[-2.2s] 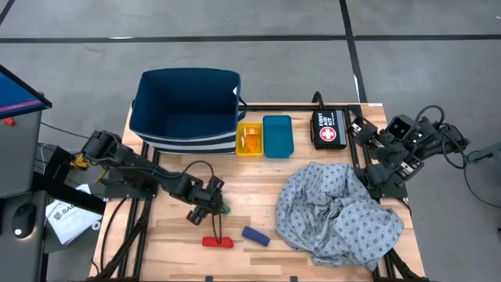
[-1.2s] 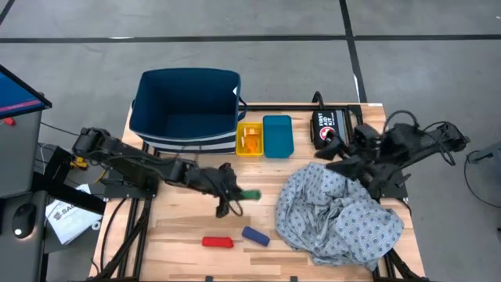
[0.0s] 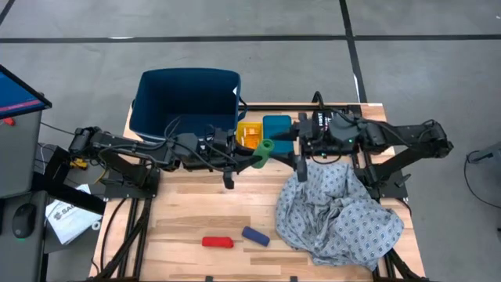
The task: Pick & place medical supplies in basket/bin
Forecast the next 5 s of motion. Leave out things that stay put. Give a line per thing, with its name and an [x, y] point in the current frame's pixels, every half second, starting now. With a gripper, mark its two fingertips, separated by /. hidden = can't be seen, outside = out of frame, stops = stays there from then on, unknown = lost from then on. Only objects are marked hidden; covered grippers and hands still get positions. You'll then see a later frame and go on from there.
green bandage roll: [263, 154] [263, 155] [263, 157] [266, 158] [278, 152] [291, 145] [292, 137] [280, 132] [276, 134] [272, 133] [269, 132]
robot's left gripper: [262, 154]/[262, 157] [262, 154]/[262, 157] [262, 154]/[262, 157] [258, 163]/[259, 171] [217, 176]/[219, 188] [203, 186]/[207, 198] [212, 188]/[216, 199] [213, 188]/[217, 199] [215, 187]/[219, 197] stops
robot's right gripper: [268, 154]/[269, 138] [262, 157]/[263, 142] [262, 153]/[262, 147] [262, 155]/[262, 151] [274, 164]/[274, 160] [298, 165]/[300, 161] [285, 129]/[287, 127] [284, 122]/[286, 122] [272, 130]/[274, 130] [267, 125]/[269, 125] [266, 124]/[271, 124]

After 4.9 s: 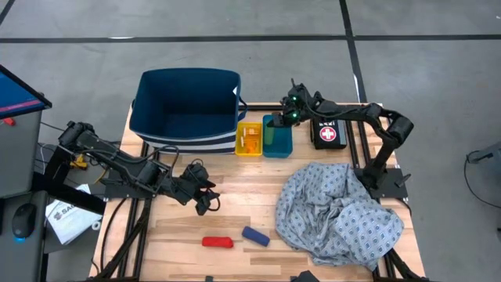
red bandage roll: [218, 242] [218, 242] [218, 242] [218, 242] [218, 242] [218, 242] [218, 242] [223, 232] [229, 219] [235, 207] [251, 164]
robot's left gripper: [216, 186]/[220, 195] [217, 187]/[221, 195] [217, 186]/[221, 194] [217, 186]/[221, 194] [217, 186]/[221, 194] [218, 185]/[222, 193] [205, 229]/[202, 240] [218, 235]/[216, 246] [219, 237]/[218, 246] [233, 211]/[233, 216] [254, 160]/[255, 165]
robot's right gripper: [266, 124]/[271, 124] [266, 123]/[271, 123] [267, 125]/[272, 124] [267, 144]/[272, 142] [264, 140]/[269, 139] [261, 131]/[264, 131] [260, 166]/[261, 165] [260, 165]/[261, 164] [261, 169]/[261, 167] [264, 166]/[263, 163] [278, 152]/[274, 145]

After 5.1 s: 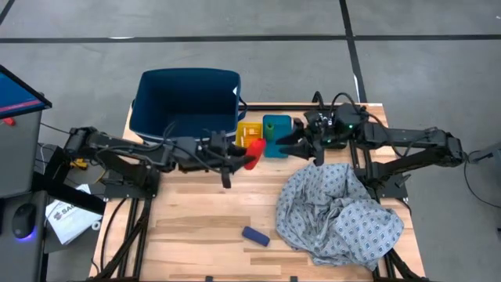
red bandage roll: [254, 154] [254, 145] [254, 144] [254, 145] [254, 146] [257, 146] [266, 138] [277, 129] [287, 121] [285, 123] [283, 126]
robot's left gripper: [254, 153]/[255, 158] [255, 143]/[255, 148] [254, 142]/[255, 146] [255, 143]/[256, 148] [255, 145]/[256, 152] [247, 166]/[249, 176] [224, 193]/[227, 202] [217, 196]/[221, 205] [217, 195]/[221, 204] [218, 192]/[222, 200] [219, 189]/[223, 197]
robot's right gripper: [279, 150]/[275, 143] [268, 141]/[264, 132] [256, 142]/[251, 133] [248, 143]/[244, 135] [247, 141]/[246, 137] [248, 137]/[246, 134] [260, 137]/[261, 133] [271, 120]/[274, 118] [283, 113]/[286, 113] [279, 115]/[282, 114] [276, 119]/[279, 118]

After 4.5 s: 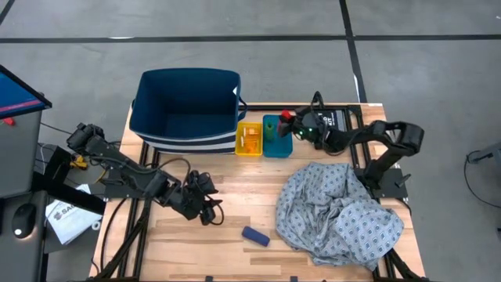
red bandage roll: [285, 123] [283, 126] [281, 128] [279, 130] stops
robot's left gripper: [218, 192]/[222, 200] [219, 189]/[223, 197] [220, 189]/[224, 196] [221, 189]/[225, 197] [222, 190]/[225, 198] [222, 190]/[225, 198] [221, 189]/[224, 198] [214, 202]/[215, 212] [207, 208]/[208, 218] stops
robot's right gripper: [279, 115]/[282, 114] [276, 119]/[279, 118] [274, 122]/[277, 120] [273, 124]/[278, 121] [272, 122]/[279, 117] [281, 110]/[288, 104] [286, 153]/[288, 148] [285, 194]/[283, 189] [267, 222]/[268, 214] [246, 243]/[251, 233] [249, 242]/[254, 228]

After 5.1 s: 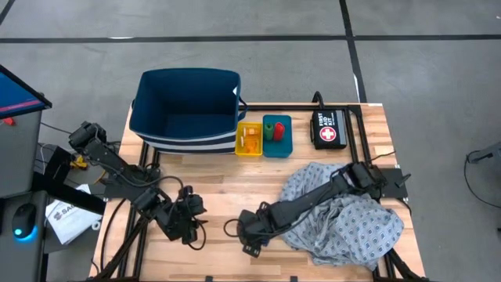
blue bandage roll: [256, 236] hidden hidden [261, 196] [271, 180] [287, 153] [313, 138] [333, 113] [314, 91] [291, 93] [288, 112]
robot's left gripper: [206, 213]/[207, 222] [204, 218]/[204, 228] [203, 219]/[204, 229] [203, 219]/[204, 229] [207, 208]/[209, 218] [213, 190]/[217, 199] [217, 175]/[222, 183] [229, 159]/[234, 165] stops
robot's right gripper: [248, 239]/[254, 226] [249, 243]/[254, 230] [250, 238]/[255, 228] [245, 215]/[249, 208] [261, 162]/[269, 158] [282, 148]/[289, 145] [307, 133]/[314, 132] [318, 111]/[326, 110] [327, 83]/[334, 83] [274, 92]/[277, 87] [280, 118]/[280, 112]

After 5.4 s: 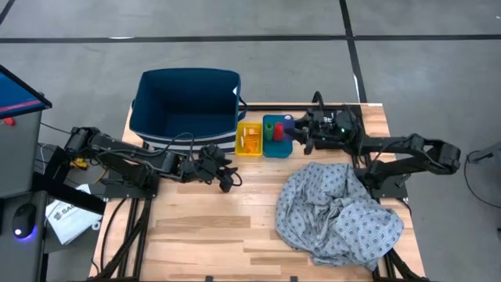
blue bandage roll: [289, 128] [284, 134] [279, 145] [273, 169] [267, 205] [251, 211] [240, 216] [244, 210] [245, 209] [242, 211] [240, 214]
robot's left gripper: [233, 162]/[238, 168] [233, 161]/[238, 167] [233, 164]/[238, 170] [234, 170]/[238, 177] [234, 173]/[237, 180] [226, 187]/[229, 195] [212, 203]/[214, 211] [205, 208]/[207, 217] [208, 206]/[210, 214] stops
robot's right gripper: [284, 129]/[284, 123] [283, 130]/[286, 125] [273, 140]/[277, 136] [267, 174]/[268, 169] [261, 208]/[262, 203] [245, 210]/[249, 206] [244, 199]/[248, 196] [254, 211]/[258, 206] [253, 211]/[258, 205] [242, 208]/[247, 202] [229, 203]/[233, 196]

